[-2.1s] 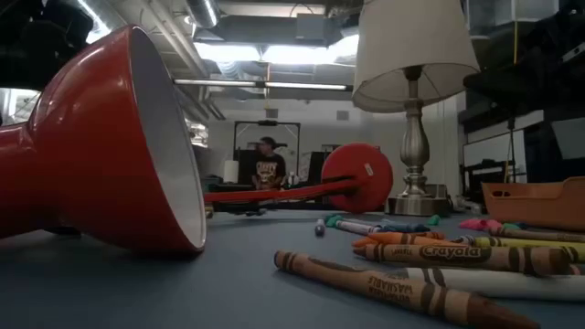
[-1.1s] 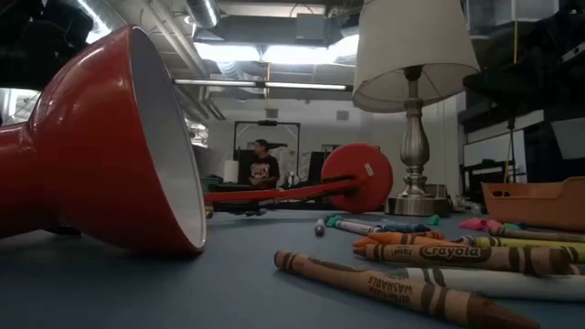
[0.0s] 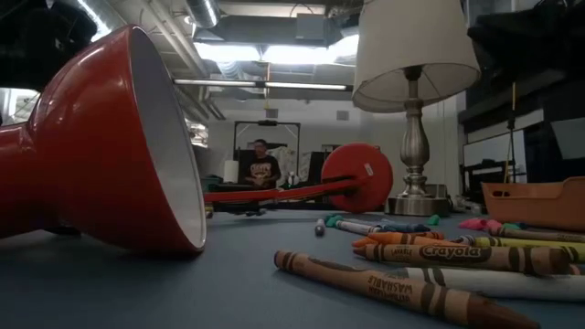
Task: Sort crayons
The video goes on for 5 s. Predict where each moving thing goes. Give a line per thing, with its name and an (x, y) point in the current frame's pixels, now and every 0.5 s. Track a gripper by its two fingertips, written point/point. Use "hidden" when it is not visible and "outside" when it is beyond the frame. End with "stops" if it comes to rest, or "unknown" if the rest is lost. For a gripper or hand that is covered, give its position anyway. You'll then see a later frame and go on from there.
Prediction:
brown crayon: (541, 235) (541, 235) (541, 235) (541, 235) (541, 235) (541, 235) (542, 231) (544, 209) (546, 188) (542, 158) (537, 137)
robot's left gripper: (155, 78)/(153, 75) (156, 71)/(154, 68) (155, 71)/(153, 68) (155, 71)/(153, 68) (155, 71)/(153, 68) (155, 71)/(153, 68) (155, 71)/(153, 68) (155, 71)/(153, 68) (155, 71)/(153, 67) (157, 56)/(155, 51) (180, 50)/(179, 45)
robot's right gripper: (477, 19)/(468, 31) outside/(447, 15) outside/(452, 0) (533, 29)/(514, 60) (573, 156)/(566, 164) outside/(577, 221) outside/(583, 244) outside (582, 221)/(581, 220) (555, 145)/(554, 145) (556, 148)/(556, 148)

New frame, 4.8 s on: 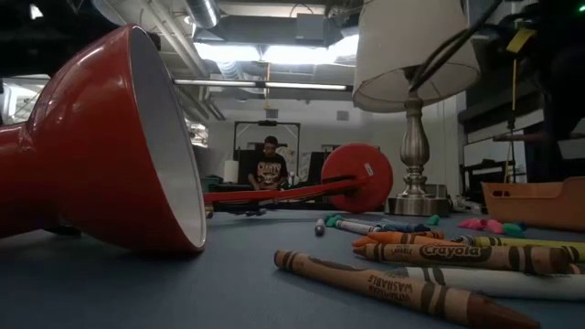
robot's left gripper: (165, 48)/(163, 43) (203, 65)/(203, 62) (224, 63)/(224, 61) (237, 105)/(237, 102) (224, 169)/(222, 168) (212, 201)/(209, 201) (204, 217)/(199, 217) (203, 217)/(201, 217) (207, 211)/(206, 211) (238, 166)/(238, 166) (234, 153)/(234, 153)
robot's right gripper: (558, 139)/(558, 138) (570, 165)/(570, 164) (567, 177)/(564, 173) (567, 179)/(561, 171) (567, 179)/(561, 171) (566, 179)/(560, 172) (559, 181)/(554, 174) (554, 181)/(550, 174) (541, 163)/(534, 158) (520, 161)/(514, 158) (486, 158)/(481, 158)

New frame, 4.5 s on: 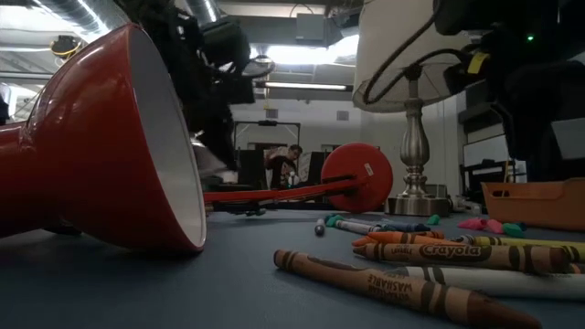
robot's left gripper: (238, 166)/(238, 166) (234, 153)/(234, 153) (209, 162)/(209, 162) (207, 161)/(209, 162) (207, 161)/(209, 162) (207, 161)/(210, 162) (207, 161)/(210, 162) (207, 161)/(210, 162) (211, 159)/(214, 160) stops
robot's right gripper: (520, 161)/(514, 158) (486, 158)/(481, 158) (447, 144)/(444, 148) (431, 131)/(429, 139) (456, 101)/(446, 117) (535, 138)/(511, 153) (530, 195)/(506, 200) (529, 259)/(505, 252) (524, 258)/(508, 253) (517, 252)/(516, 252) (539, 184)/(535, 185)

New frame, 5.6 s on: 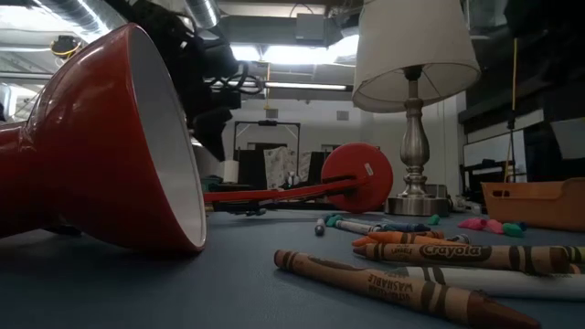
robot's left gripper: (221, 158)/(224, 159) (226, 157)/(228, 158) (226, 157)/(228, 158) (226, 157)/(227, 158) (226, 157)/(228, 158) (228, 157)/(230, 157) (234, 155)/(235, 156) (244, 150)/(245, 151) (222, 159)/(224, 158) (136, 163)/(142, 162) (133, 160)/(143, 158)
robot's right gripper: outside outside outside outside outside outside outside outside (567, 87)/(550, 115) (538, 93)/(519, 114) (540, 99)/(512, 114)

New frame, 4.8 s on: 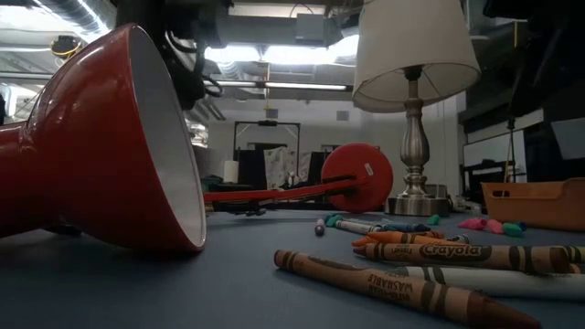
brown crayon: hidden hidden hidden hidden hidden hidden (210, 135) (256, 97) (301, 58) (319, 43) (319, 43)
robot's left gripper: (121, 160)/(130, 160) (140, 173)/(150, 172) (127, 207)/(135, 209) (121, 219)/(128, 222) (125, 220)/(125, 220) (136, 191)/(136, 191) (227, 130)/(227, 130) (308, 66)/(308, 66) (319, 46)/(319, 45) stops
robot's right gripper: (540, 95)/(516, 114) (540, 99)/(511, 113) (540, 99)/(511, 113) (540, 99)/(511, 113) (541, 100)/(511, 113) (518, 100)/(494, 111) (424, 86)/(421, 93) (353, 54)/(355, 64) (337, 21)/(338, 34) (318, 18)/(319, 30) (319, 23)/(319, 25)

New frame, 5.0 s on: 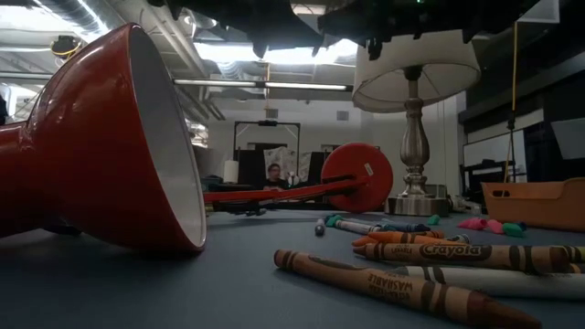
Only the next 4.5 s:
brown crayon: (319, 43) (319, 43) (356, 63) (427, 110) (496, 143) (547, 154) hidden hidden hidden hidden
robot's left gripper: (320, 42)/(320, 42) (318, 46)/(319, 45) (294, 89)/(298, 86) (233, 144)/(235, 144) (205, 155)/(207, 155) (205, 155)/(207, 155) (207, 155)/(209, 155) (220, 149)/(221, 148) (199, 163)/(198, 161) (199, 190)/(197, 189)
robot's right gripper: (319, 23)/(319, 25) (319, 23)/(319, 25) (349, 52)/(349, 53) (416, 116)/(416, 117) (495, 152)/(496, 152) (534, 158)/(534, 159) (530, 158)/(532, 160) stops

